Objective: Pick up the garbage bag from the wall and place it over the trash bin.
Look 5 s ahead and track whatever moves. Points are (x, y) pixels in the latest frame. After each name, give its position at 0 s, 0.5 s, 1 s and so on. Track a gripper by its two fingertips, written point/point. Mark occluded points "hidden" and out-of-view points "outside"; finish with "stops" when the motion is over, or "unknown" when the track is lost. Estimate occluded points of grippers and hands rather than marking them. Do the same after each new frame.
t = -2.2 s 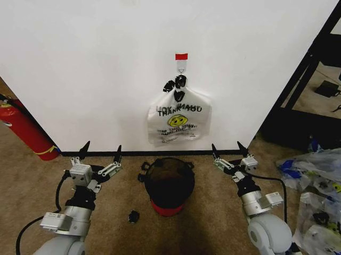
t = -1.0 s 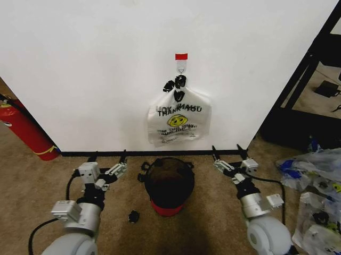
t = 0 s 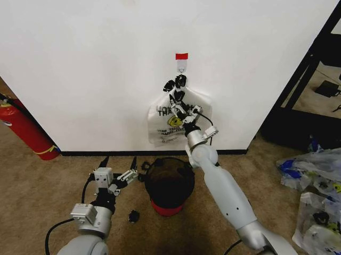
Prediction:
robot's right gripper: (181, 101)/(171, 96) (179, 101)/(169, 96) (179, 97)/(174, 96) (182, 96)/(179, 95) (184, 97)/(177, 94) (184, 95)/(176, 90) (182, 100)/(173, 96) (181, 97)/(175, 95) (180, 95)/(180, 95) (186, 123)/(186, 123) (191, 144)/(191, 144)

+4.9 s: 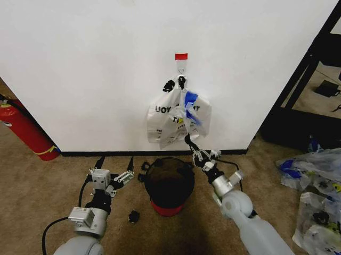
translucent plastic bag with blue handles: (183, 117) (186, 123) (192, 132) (193, 133) (185, 128) (186, 125) (185, 124) (185, 124) (186, 125) (182, 123) (182, 123)
robot's left gripper: (106, 155)/(131, 157) (106, 155)/(132, 157) (106, 154)/(133, 156) (106, 153)/(133, 155) (119, 148)/(145, 153) (155, 134)/(176, 139) (167, 129)/(186, 129) (163, 123)/(182, 123) (167, 118)/(177, 119) (168, 116)/(168, 116) (164, 120)/(164, 120)
robot's right gripper: (189, 141)/(189, 141) (198, 159)/(198, 159) (201, 170)/(201, 170) (205, 174)/(205, 174) (210, 153)/(210, 153) (203, 149)/(203, 149) (201, 150)/(201, 150) (195, 151)/(195, 151) (198, 151)/(197, 151) (200, 152)/(200, 152) (201, 161)/(201, 161)

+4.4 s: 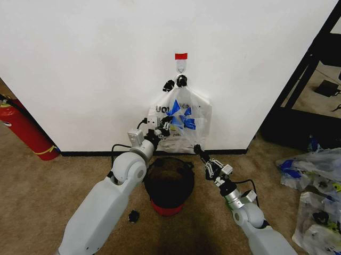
translucent plastic bag with blue handles: (182, 123) (182, 123) (181, 122) (181, 122) (180, 122) (180, 121) (180, 123) (180, 125) (180, 128) (180, 136) (177, 142)
robot's left gripper: (169, 116)/(171, 117) (163, 120)/(163, 120) (167, 122)/(167, 122) (172, 125)/(172, 125) (168, 122)/(168, 122) (166, 122)/(166, 122) (168, 122)/(168, 122) (165, 123)/(165, 123) (144, 140)/(144, 140) (142, 136)/(142, 136) (121, 141)/(121, 141)
robot's right gripper: (200, 151)/(200, 151) (200, 159)/(200, 159) (215, 146)/(209, 153) (201, 121)/(190, 138) (185, 116)/(179, 134) (184, 113)/(180, 124) (194, 114)/(194, 115) (197, 117)/(197, 117) (206, 148)/(206, 148) (213, 148)/(213, 149) (222, 135)/(221, 136)

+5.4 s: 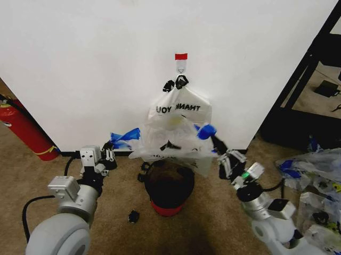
translucent plastic bag with blue handles: (170, 145) (157, 149) (159, 148) (162, 147) (165, 157) (167, 167) (169, 173) (169, 178) (167, 184) (168, 189) (168, 188)
robot's left gripper: (112, 139)/(112, 139) (111, 136)/(111, 136) (112, 142)/(112, 142) (107, 118)/(107, 118) (117, 123)/(117, 123) (133, 134)/(133, 134) (143, 155)/(143, 155) (142, 171)/(142, 171) (126, 172)/(126, 172) (125, 188)/(125, 188) (125, 189)/(125, 189)
robot's right gripper: (216, 136)/(216, 137) (195, 150)/(195, 150) (190, 158)/(190, 158) (200, 153)/(200, 153) (204, 152)/(204, 152) (195, 153)/(195, 153) (193, 170)/(193, 170) (189, 175)/(189, 175) (191, 192)/(191, 192) (201, 204)/(201, 204) (198, 199)/(198, 199)

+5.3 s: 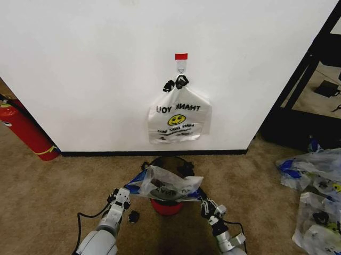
translucent plastic bag with blue handles: (166, 185) (167, 191) (169, 192) (171, 194) (168, 193) (168, 193) (168, 193) (167, 193) (167, 193) (167, 193) (172, 192)
robot's left gripper: (125, 186)/(125, 186) (125, 194)/(127, 195) (122, 195)/(132, 204) (134, 189)/(145, 210) (138, 190)/(150, 211) (137, 189)/(149, 210) (132, 175)/(147, 194) (135, 160)/(153, 171) (152, 154)/(167, 164) (157, 158)/(169, 165) (160, 159)/(165, 162)
robot's right gripper: (200, 188)/(200, 188) (202, 190)/(201, 190) (218, 188)/(210, 196) (233, 184)/(218, 200) (224, 182)/(208, 188) (223, 191)/(211, 205) (219, 191)/(211, 211) (201, 169)/(193, 195) (201, 169)/(190, 195) (203, 175)/(192, 202) (202, 177)/(191, 205)

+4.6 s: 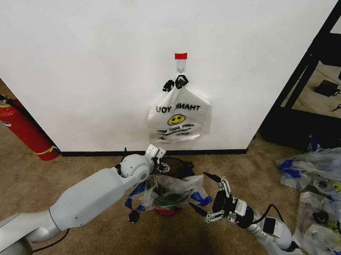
translucent plastic bag with blue handles: (167, 193) (173, 192) (179, 192) (184, 192) (185, 194) (187, 197) (188, 199) (188, 198) (188, 197) stops
black mesh trash bin with red base: (169, 186) (169, 188) (169, 190) (169, 192) (171, 193) (173, 195) stops
robot's left gripper: (158, 158)/(169, 164) (161, 161)/(164, 162) (148, 164)/(149, 164) (147, 175)/(148, 175) (149, 182)/(150, 182) (140, 175)/(150, 174) (170, 180)/(189, 192) (171, 179)/(186, 194) (177, 176)/(184, 181) (171, 173)/(171, 173) (176, 178)/(176, 178)
robot's right gripper: (204, 176)/(192, 203) (202, 178)/(191, 206) (205, 175)/(193, 201) (216, 167)/(201, 186) (217, 173)/(203, 195) (213, 173)/(200, 196) (225, 176)/(210, 192) (234, 170)/(217, 183) (228, 170)/(212, 183) (216, 174)/(204, 189) (208, 179)/(196, 189)

